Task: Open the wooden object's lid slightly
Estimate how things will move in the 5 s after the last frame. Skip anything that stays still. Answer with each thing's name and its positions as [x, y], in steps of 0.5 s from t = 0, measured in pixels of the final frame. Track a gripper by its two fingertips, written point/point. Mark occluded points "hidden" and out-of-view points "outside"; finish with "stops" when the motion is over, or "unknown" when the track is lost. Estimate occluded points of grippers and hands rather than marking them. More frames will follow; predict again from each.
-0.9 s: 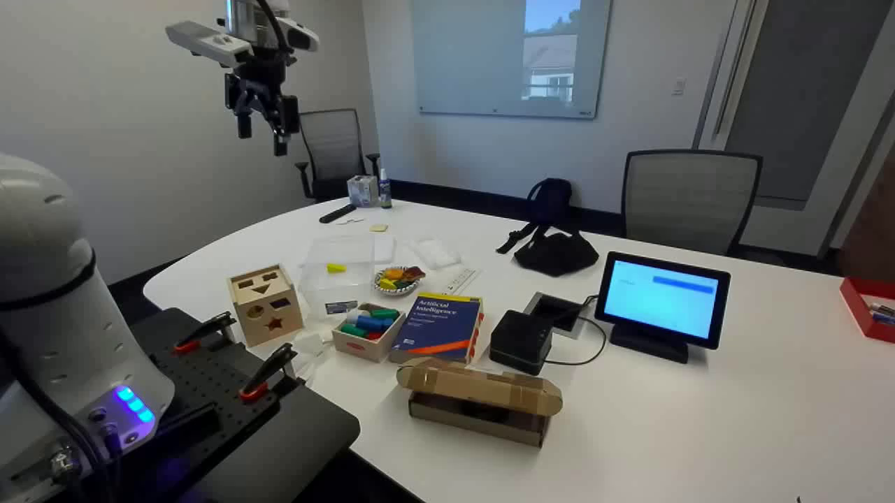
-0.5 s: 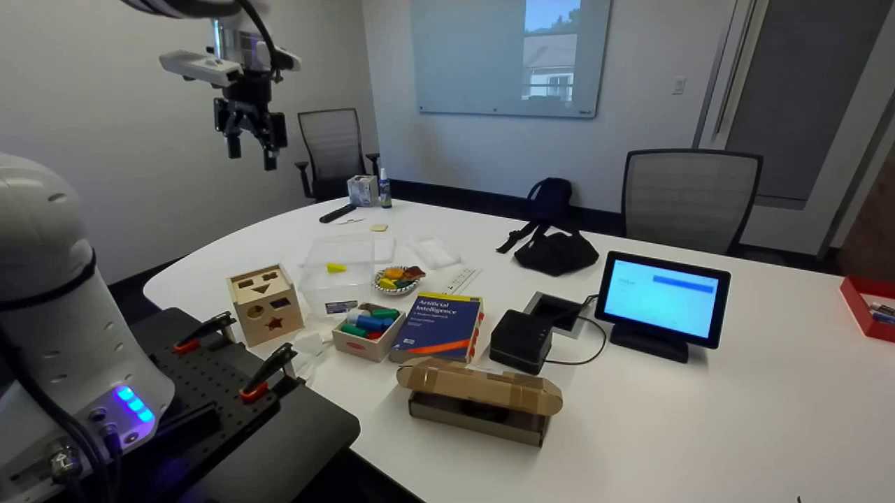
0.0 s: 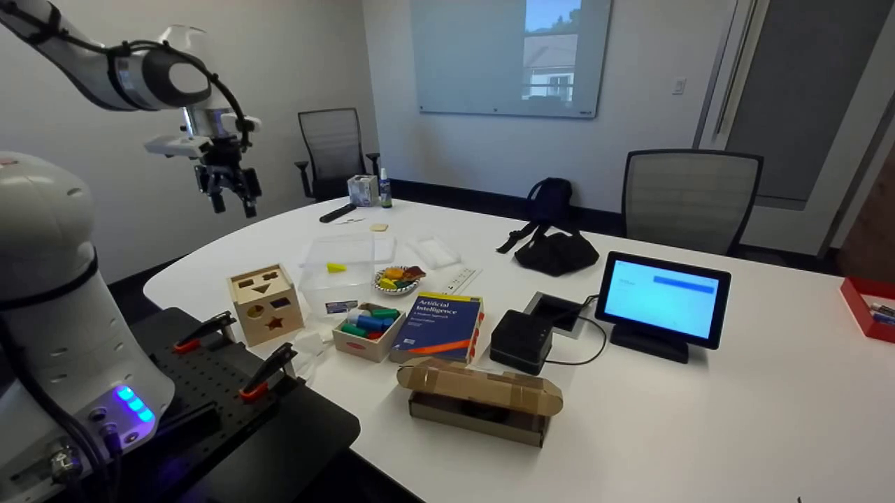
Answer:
gripper: [252, 217]/[223, 213] [259, 253]/[234, 246] [270, 272]/[246, 266] [266, 284]/[244, 279] [267, 288]/[245, 284] [267, 289]/[245, 285] [269, 296]/[249, 296] [270, 296]/[250, 298] [272, 298]/[254, 300] [270, 295]/[252, 296] [267, 288]/[249, 289]

